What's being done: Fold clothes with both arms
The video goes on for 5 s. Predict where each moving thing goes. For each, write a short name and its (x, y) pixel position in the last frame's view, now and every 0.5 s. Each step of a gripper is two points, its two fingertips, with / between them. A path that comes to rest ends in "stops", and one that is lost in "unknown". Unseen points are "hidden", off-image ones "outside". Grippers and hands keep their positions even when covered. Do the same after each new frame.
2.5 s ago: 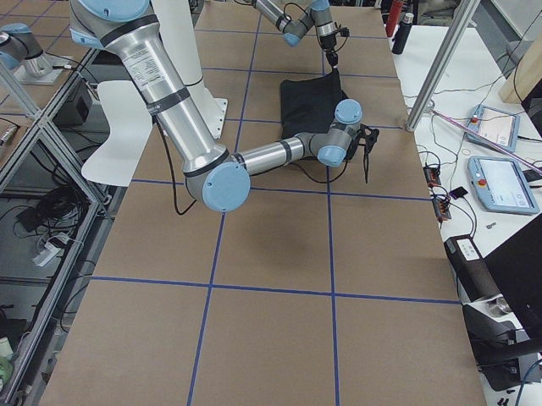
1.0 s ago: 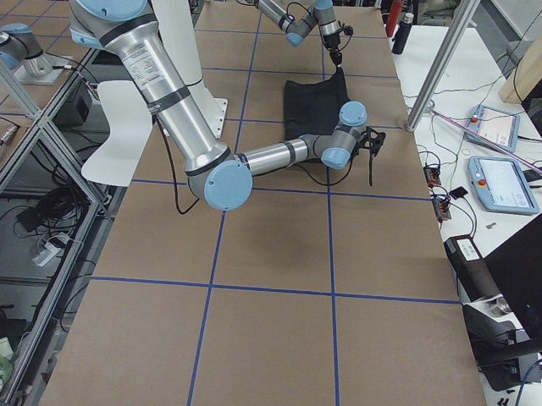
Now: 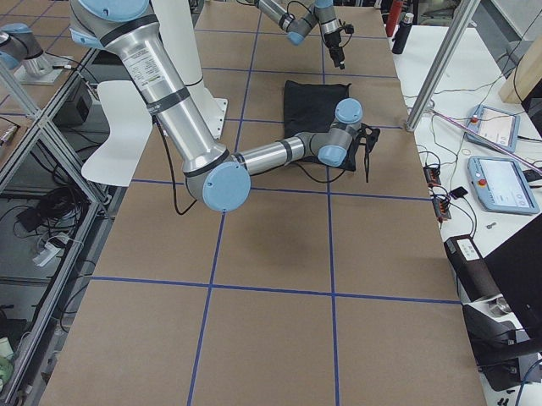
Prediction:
black garment: (320, 125) (321, 125) (321, 125) (321, 125) (321, 125) (321, 125) (320, 125) (320, 125) (294, 128) (267, 132) (265, 132)
robot's left gripper: (336, 67)/(341, 69) (337, 61)/(342, 62) (336, 58)/(341, 58) (336, 57)/(341, 58) (336, 57)/(341, 58) (336, 57)/(341, 58) (336, 56)/(341, 57) (336, 55)/(340, 56) (335, 55)/(340, 56) (334, 55)/(339, 56) (331, 57)/(335, 58)
robot's right gripper: (353, 137)/(344, 156) (321, 141)/(312, 160) (291, 146)/(284, 164) (285, 147)/(278, 164) (289, 148)/(282, 165) (289, 146)/(282, 163) (288, 150)/(284, 160) (287, 147)/(286, 148) (255, 134)/(255, 134) (208, 117)/(208, 118) (212, 113)/(209, 121)

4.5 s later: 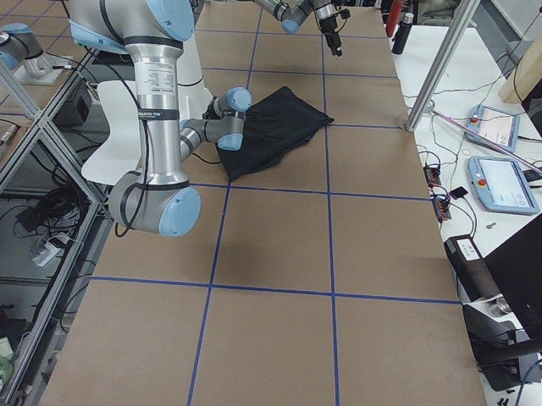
black garment: (265, 132) (265, 132) (264, 132) (263, 132) (263, 132) (263, 132) (264, 132) (266, 129) (270, 127) (284, 123) (298, 120)
robot's left gripper: (334, 55)/(338, 56) (330, 57)/(335, 58) (313, 61)/(317, 61) (291, 70)/(295, 70) (280, 81)/(285, 83) (280, 86)/(285, 88) (278, 90)/(282, 92) (281, 91)/(281, 91) (302, 80)/(302, 80) (327, 85)/(327, 85) (346, 92)/(346, 92)
robot's right gripper: (207, 116)/(206, 117) (214, 113)/(211, 122) (247, 111)/(240, 130) (270, 113)/(262, 133) (274, 113)/(266, 133) (274, 113)/(266, 133) (274, 114)/(266, 134) (275, 115)/(267, 135) (276, 116)/(268, 136) stops

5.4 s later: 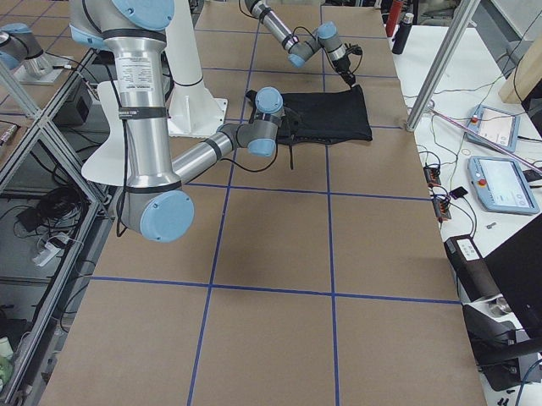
robot's left gripper: (353, 90)/(353, 90) (356, 85)/(358, 87) (358, 70)/(364, 74) (346, 61)/(349, 65) (342, 60)/(344, 63) stops
robot's right gripper: (281, 116)/(273, 137) (283, 115)/(275, 136) (285, 113)/(280, 133) (276, 113)/(277, 130) (266, 117)/(271, 132) (259, 123)/(263, 136) (255, 126)/(260, 138) (255, 129)/(259, 140) (255, 130)/(260, 142) (258, 134)/(263, 145) (262, 141)/(268, 152)

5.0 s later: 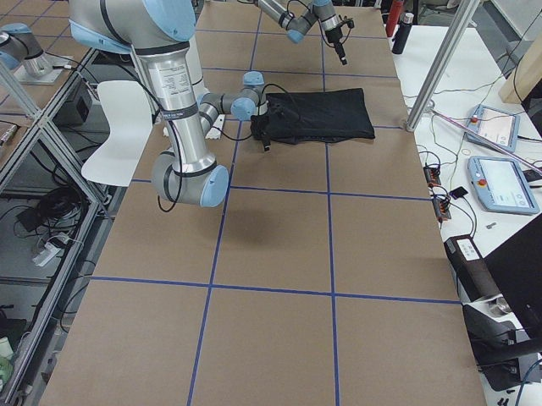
robot's right gripper: (262, 140)/(268, 152) (267, 141)/(273, 153) (271, 129)/(277, 141) (272, 126)/(278, 137) (271, 129)/(277, 140) (271, 132)/(278, 143) (277, 137)/(284, 148) (280, 142)/(287, 153) (286, 131)/(293, 143) (294, 120)/(300, 131) (295, 125)/(301, 136)

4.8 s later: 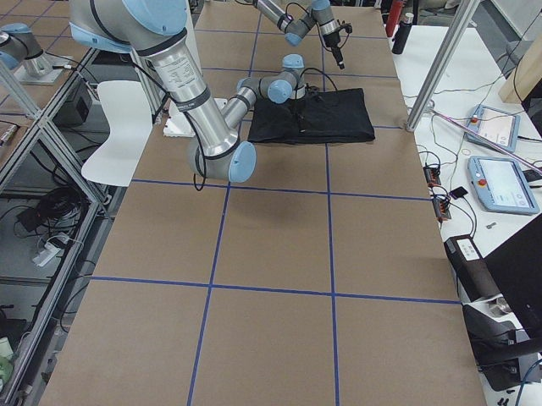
robot's right gripper: (295, 122)/(301, 133) (294, 129)/(300, 139) (293, 133)/(299, 144) (294, 138)/(300, 149) (298, 145)/(304, 157) (302, 140)/(307, 154) (311, 130)/(317, 143) (325, 128)/(332, 139) (328, 133)/(334, 144) (329, 138)/(336, 149) (335, 149)/(343, 161)

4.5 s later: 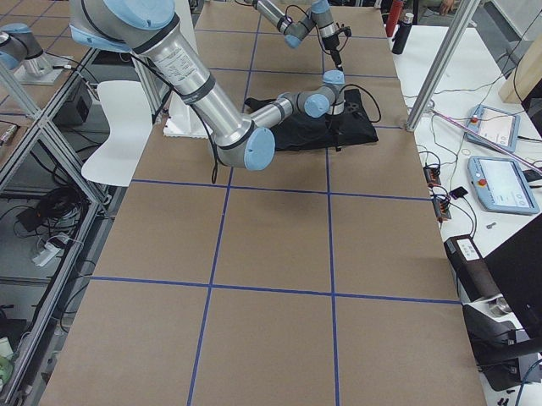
robot's left gripper: (337, 68)/(339, 72) (338, 68)/(341, 71) (341, 65)/(343, 68) (339, 59)/(340, 60) (318, 60)/(321, 58) (283, 83)/(288, 81) (258, 96)/(264, 96) (250, 100)/(255, 101) (246, 102)/(251, 103) (245, 103)/(249, 104) (243, 105)/(247, 106)
robot's right gripper: (330, 138)/(337, 150) (336, 150)/(343, 162) (340, 140)/(348, 154) (342, 124)/(350, 139) (330, 116)/(333, 134) (314, 110)/(314, 130) (310, 107)/(311, 127) stops

